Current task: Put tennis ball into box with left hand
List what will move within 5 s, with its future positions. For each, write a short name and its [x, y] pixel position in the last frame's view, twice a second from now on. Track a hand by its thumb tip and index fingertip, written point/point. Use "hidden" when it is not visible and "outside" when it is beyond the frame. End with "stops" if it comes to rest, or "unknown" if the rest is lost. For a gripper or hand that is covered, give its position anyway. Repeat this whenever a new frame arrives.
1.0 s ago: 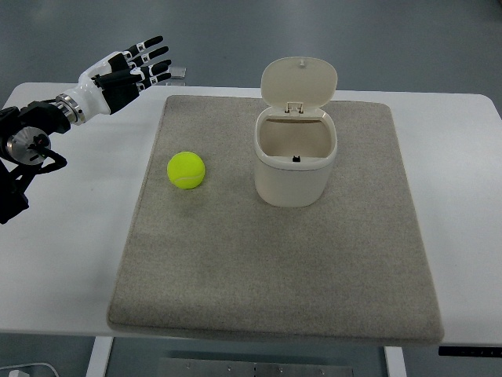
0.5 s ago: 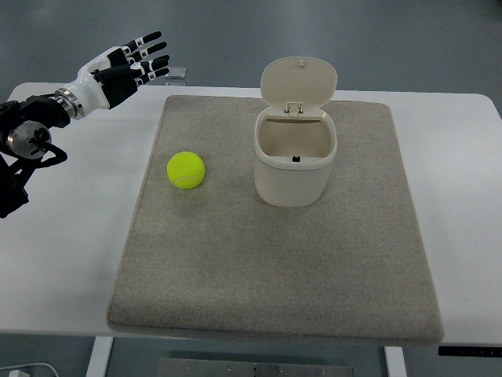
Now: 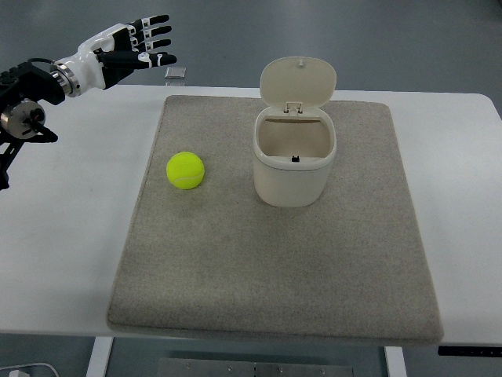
yellow tennis ball: [186, 170] [186, 170] [186, 170] [186, 170] [186, 170] [182, 170] [185, 157] [190, 137] [217, 112] [261, 127] [275, 136]
white and black robot hand: [177, 59]/[169, 17] [168, 142]/[191, 82] [167, 176]/[206, 124] [170, 192]/[213, 146] [175, 194]/[214, 153] [179, 192]/[206, 168] [184, 179]/[209, 156] [188, 161]/[217, 136] [211, 136]/[246, 112] [249, 148]/[288, 130] [261, 150]/[306, 133]

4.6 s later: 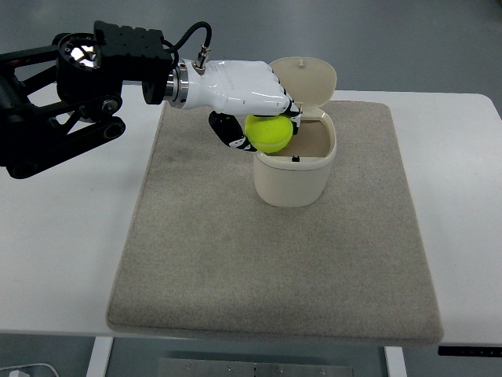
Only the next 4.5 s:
yellow tennis ball: [269, 130] [277, 137] [284, 145] [292, 153] [286, 160] [280, 167] stops
white and black robot hand: [256, 150]/[296, 134] [263, 150]/[308, 133] [270, 151]/[320, 132] [277, 150]/[331, 131] [247, 100]/[267, 65] [217, 50]/[202, 0] [201, 43]/[189, 2] [169, 39]/[163, 10] [147, 42]/[146, 20] [148, 49]/[147, 27]

